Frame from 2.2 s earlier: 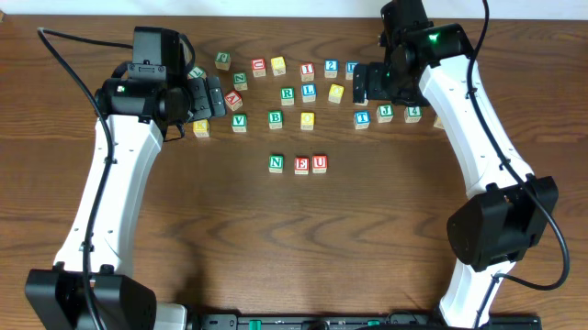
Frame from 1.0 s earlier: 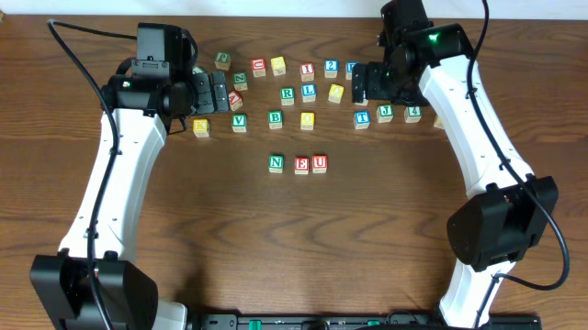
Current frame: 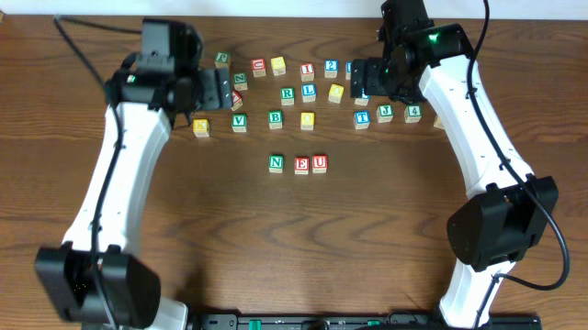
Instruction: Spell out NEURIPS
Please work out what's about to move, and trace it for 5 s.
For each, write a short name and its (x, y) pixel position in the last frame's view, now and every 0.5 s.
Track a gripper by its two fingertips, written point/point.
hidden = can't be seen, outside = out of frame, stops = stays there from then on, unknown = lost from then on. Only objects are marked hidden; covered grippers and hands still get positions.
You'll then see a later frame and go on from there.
robot's left gripper: (188, 91)/(231, 85) (242, 79)/(280, 79) (269, 82)/(302, 84) (270, 91)/(295, 91) (274, 90)/(292, 90) (278, 91)/(295, 91) (281, 91)/(293, 92) (280, 81)/(293, 81) (277, 91)/(296, 92) (280, 96)/(292, 96) (280, 96)/(291, 96)
robot's right gripper: (354, 88)/(399, 92) (393, 87)/(438, 97) (418, 88)/(463, 101) stops

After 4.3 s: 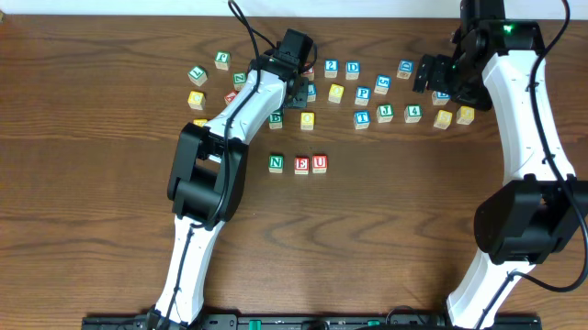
robot's left gripper: (279, 96)/(294, 97) (281, 96)/(292, 96) (284, 77)/(296, 77) (280, 99)/(294, 98) (302, 137)/(315, 137) (329, 159)/(342, 161) (338, 166)/(350, 168) (335, 161)/(346, 163) (335, 162)/(346, 163) (337, 166)/(348, 166) (334, 170)/(352, 169)
robot's right gripper: (418, 88)/(463, 101) (418, 88)/(463, 101) (418, 88)/(463, 101) (418, 88)/(463, 101) (417, 85)/(462, 98) (433, 83)/(477, 99) (453, 84)/(497, 103) stops

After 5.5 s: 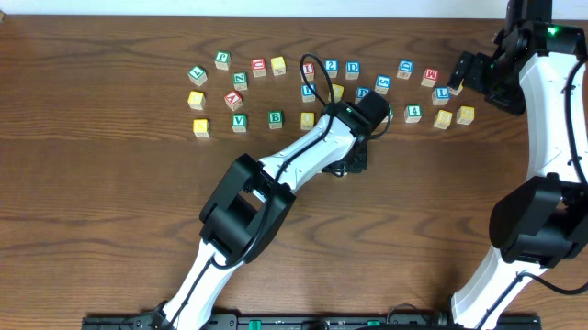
robot's left gripper: (333, 166)/(349, 166) (332, 164)/(348, 164) (331, 163)/(347, 163) (336, 145)/(352, 146) (322, 108)/(342, 112) (240, 97)/(260, 95) (209, 94)/(248, 89) stops
robot's right gripper: (453, 84)/(497, 104) (451, 90)/(495, 108) (451, 90)/(495, 109) (451, 89)/(495, 108) (450, 89)/(493, 108) (440, 88)/(482, 105) (403, 91)/(446, 100) (374, 89)/(417, 93) (361, 90)/(403, 92) stops

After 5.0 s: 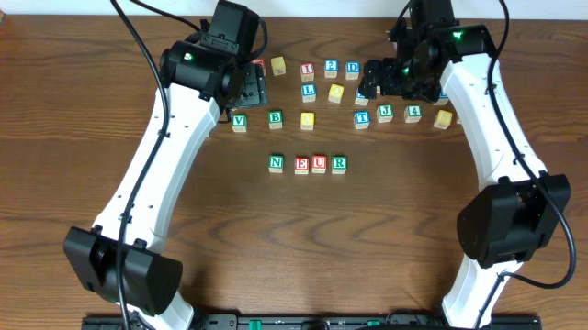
robot's right gripper: (361, 90)/(403, 92) (361, 90)/(403, 92) (361, 90)/(403, 92) (361, 89)/(403, 92) (354, 89)/(396, 90) (354, 88)/(396, 89) (353, 87)/(395, 88) (356, 83)/(396, 88) (364, 82)/(406, 90) (370, 87)/(415, 94) (373, 92)/(418, 97)

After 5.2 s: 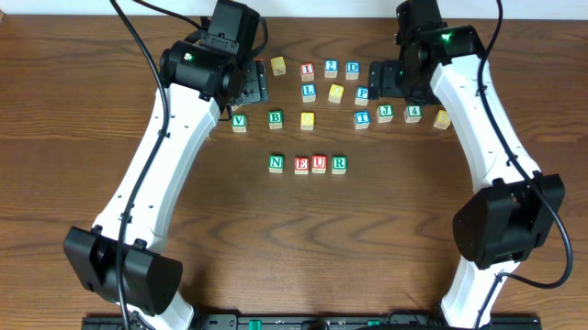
robot's left gripper: (209, 90)/(251, 84) (209, 90)/(251, 84) (209, 90)/(251, 84) (209, 89)/(251, 84) (209, 87)/(252, 82) (215, 80)/(258, 74) (216, 78)/(258, 72) (216, 77)/(258, 71) (232, 66)/(272, 61) (243, 61)/(282, 57) (260, 41)/(298, 39)

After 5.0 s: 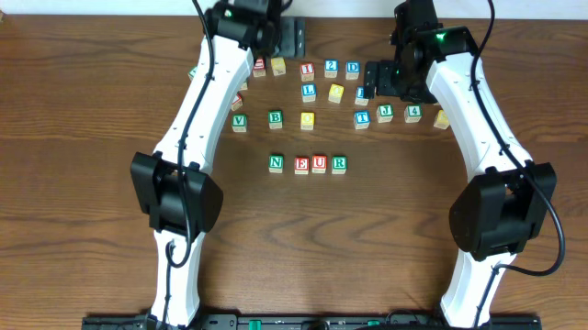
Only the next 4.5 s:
robot's left gripper: (260, 41)/(298, 39) (272, 40)/(308, 40) (298, 61)/(329, 62) (286, 64)/(317, 62) (289, 62)/(319, 60) (291, 72)/(315, 71) (295, 69)/(313, 68) (298, 69)/(310, 69) (296, 69)/(308, 69) (297, 53)/(312, 52)
robot's right gripper: (367, 90)/(411, 95) (367, 88)/(411, 92) (404, 93)/(447, 106) (427, 92)/(469, 110) stops

